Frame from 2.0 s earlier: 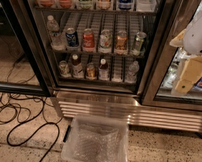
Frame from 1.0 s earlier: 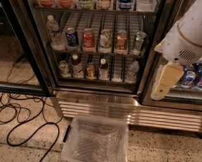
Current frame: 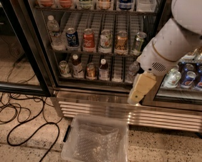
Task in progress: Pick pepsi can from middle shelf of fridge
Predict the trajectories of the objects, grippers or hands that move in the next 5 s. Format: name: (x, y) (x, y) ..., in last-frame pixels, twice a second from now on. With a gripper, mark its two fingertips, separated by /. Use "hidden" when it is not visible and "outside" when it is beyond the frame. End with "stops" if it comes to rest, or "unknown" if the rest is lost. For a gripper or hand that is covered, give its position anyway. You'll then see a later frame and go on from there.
robot gripper: (131, 102)/(137, 60) (107, 105)/(120, 69) (98, 103)/(113, 71) (87, 101)/(104, 73) (80, 97)/(98, 72) (78, 94)/(96, 71) (75, 92)/(93, 70) (70, 83)/(88, 64) (69, 78)/(86, 60) (67, 76)/(85, 59) (65, 69)/(82, 55)

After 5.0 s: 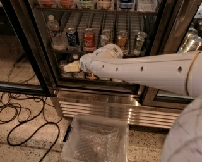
robot gripper: (65, 69)/(82, 55) (61, 65)/(78, 53) (56, 61)/(74, 50) (52, 59)/(70, 48) (47, 61)/(65, 50) (52, 52)/(69, 43) (55, 42)/(72, 34) (56, 40)/(74, 33) (60, 36)/(77, 31) (61, 36)/(78, 31) (63, 36)/(78, 32)

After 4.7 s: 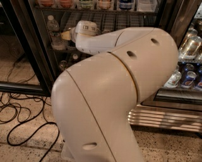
blue pepsi can: (72, 39) (73, 38) (73, 38) (73, 38) (72, 35) (71, 36) (69, 37) (68, 38) (68, 39) (70, 43) (73, 47)
robot gripper: (62, 35)/(79, 32) (64, 36)/(78, 33) (66, 36)/(78, 34) (67, 36)/(78, 34) (65, 34)/(77, 33) (63, 35)/(76, 33) (61, 36)/(74, 34) (59, 37)/(73, 35) (58, 39)/(73, 36) (61, 42)/(76, 39) (64, 45)/(79, 43)

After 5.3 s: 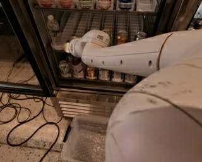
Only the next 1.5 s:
blue pepsi can: (75, 49) (75, 60) (75, 71) (78, 77)
robot gripper: (66, 47)/(80, 45) (67, 57)/(81, 54) (68, 66)/(82, 64) (71, 73)/(85, 71)

